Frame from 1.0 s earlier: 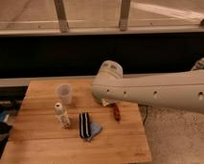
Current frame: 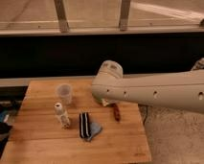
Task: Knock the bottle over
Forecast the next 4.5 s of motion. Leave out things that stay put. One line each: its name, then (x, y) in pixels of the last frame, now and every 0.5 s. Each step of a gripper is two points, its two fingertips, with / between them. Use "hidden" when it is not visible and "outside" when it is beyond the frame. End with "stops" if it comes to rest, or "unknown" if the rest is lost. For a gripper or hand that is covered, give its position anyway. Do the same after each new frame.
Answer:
small white bottle: (62, 116) (62, 116) (62, 116) (62, 116) (62, 116) (62, 116) (62, 116) (62, 116) (62, 116) (67, 112)
robot's right gripper: (106, 103)/(127, 97) (106, 103)/(127, 97) (106, 103)/(126, 97) (93, 107)/(113, 97) (67, 118)/(87, 103) (69, 118)/(88, 103) (73, 122)/(91, 108) (64, 125)/(81, 110) (56, 123)/(73, 109) (61, 113)/(76, 99)

